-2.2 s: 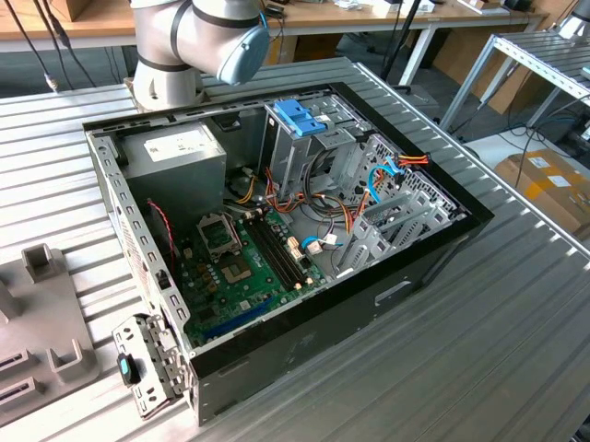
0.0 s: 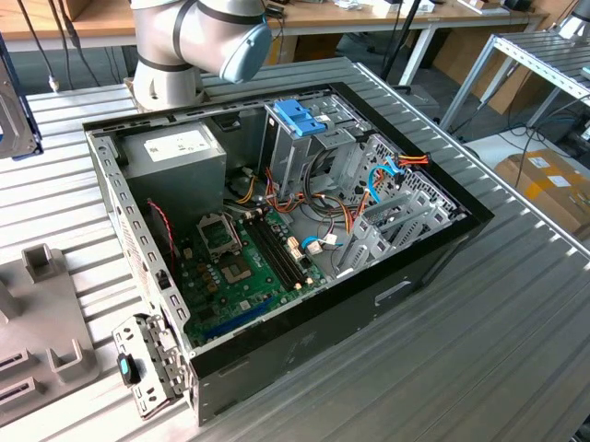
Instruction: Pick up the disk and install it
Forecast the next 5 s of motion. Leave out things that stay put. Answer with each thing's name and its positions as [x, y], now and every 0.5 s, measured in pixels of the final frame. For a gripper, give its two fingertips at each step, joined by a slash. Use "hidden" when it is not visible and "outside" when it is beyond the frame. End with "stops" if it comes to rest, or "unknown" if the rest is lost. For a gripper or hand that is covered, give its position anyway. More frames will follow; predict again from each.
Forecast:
hard disk in blue caddy: [11, 99] [12, 99] [12, 99] [13, 97] [15, 94] [18, 89] [21, 85] [24, 80] [29, 76] [40, 74] [54, 72]
gripper: outside outside outside outside outside outside outside outside [8, 29]/[13, 43] [24, 28]/[30, 42] [46, 26]/[52, 40]

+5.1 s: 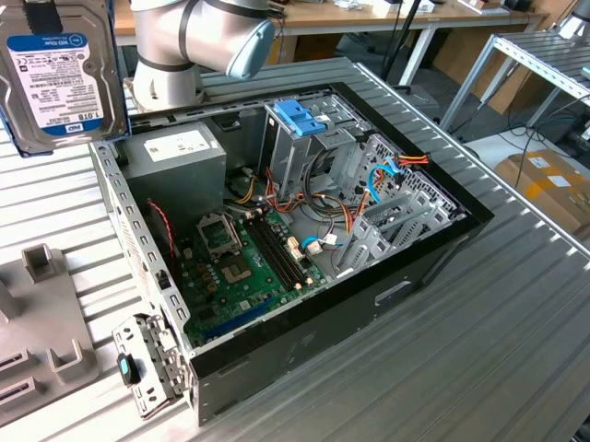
hard disk in blue caddy: [57, 72] [70, 71] [83, 69] [98, 68] [114, 67] [129, 66] [144, 64] [160, 63] [179, 60] [194, 59] [204, 58]
gripper: [50, 26]/[57, 39] [62, 25]/[70, 38] [78, 24]/[86, 37] [97, 23]/[105, 35] [116, 21]/[125, 34] [131, 20]/[141, 32] [149, 19]/[158, 31] [165, 18]/[175, 30] [183, 17]/[194, 28] [199, 16]/[210, 27] [212, 15]/[222, 26]

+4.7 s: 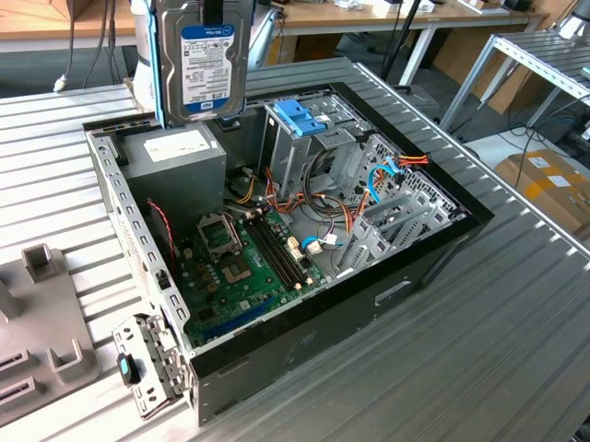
hard disk in blue caddy: [200, 58] [207, 57] [209, 57] [209, 57] [217, 56] [225, 55] [235, 54] [245, 54] [254, 53] [264, 52] [270, 51]
gripper: [206, 15]/[216, 26] [213, 15]/[224, 26] [214, 15]/[224, 26] [214, 15]/[224, 26] [218, 15]/[229, 25] [230, 14]/[241, 24] [239, 13]/[250, 24] [252, 12]/[263, 22] [262, 12]/[273, 22] [271, 11]/[282, 21] [278, 11]/[290, 20]

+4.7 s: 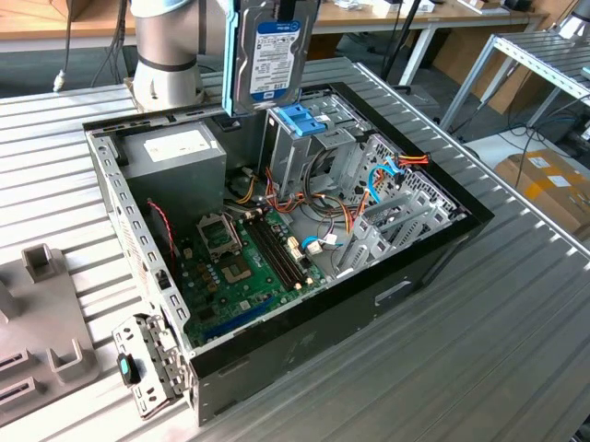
hard disk in blue caddy: [268, 52] [271, 51] [273, 51] [279, 50] [288, 49] [297, 49] [305, 48] [312, 47] [321, 46] [327, 45] [331, 45]
gripper: [274, 11]/[286, 21] [279, 11]/[291, 20] [279, 11]/[291, 20] [283, 11]/[294, 20] [294, 10]/[305, 19] [306, 9]/[317, 18] [314, 9]/[326, 18] [320, 8]/[332, 17] [330, 8]/[342, 16] [339, 7]/[351, 16] [340, 7]/[352, 16]

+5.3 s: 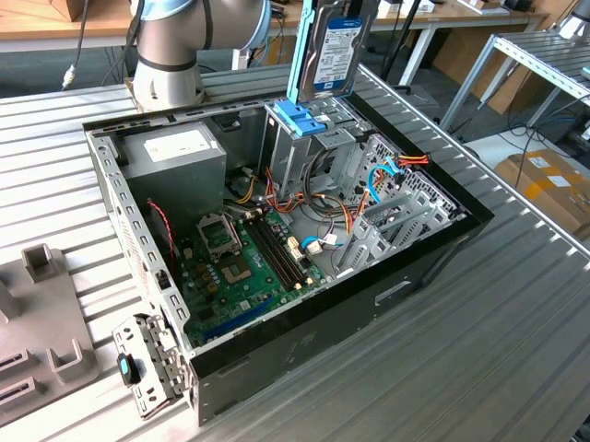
hard disk in blue caddy: [331, 45] [332, 46] [333, 47] [336, 49] [336, 50] [340, 52] [343, 55] [346, 58] [350, 62] [355, 65] [360, 70]
gripper: [340, 7]/[352, 16] [341, 7]/[353, 16] [342, 9]/[355, 18] [344, 10]/[357, 19] [346, 12]/[359, 21] [349, 14]/[362, 23] [353, 17]/[366, 26] [357, 19]/[370, 29] [361, 23]/[374, 32] [366, 26]/[380, 36] [371, 30]/[384, 40]

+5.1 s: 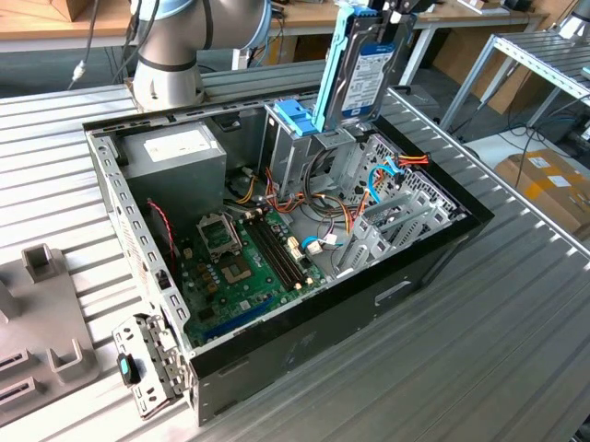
hard disk in blue caddy: [361, 71] [365, 74] [369, 78] [374, 82] [378, 85] [379, 87] [383, 90] [387, 94] [391, 98] [393, 100] [395, 102]
gripper: [372, 31]/[386, 41] [377, 35]/[391, 45] [381, 38]/[395, 48] [387, 42]/[401, 52] [389, 44]/[404, 54] [391, 45]/[406, 56] [396, 49]/[411, 60] [400, 52]/[416, 63] [405, 56]/[421, 67] [410, 59]/[426, 71] [413, 62]/[429, 74]

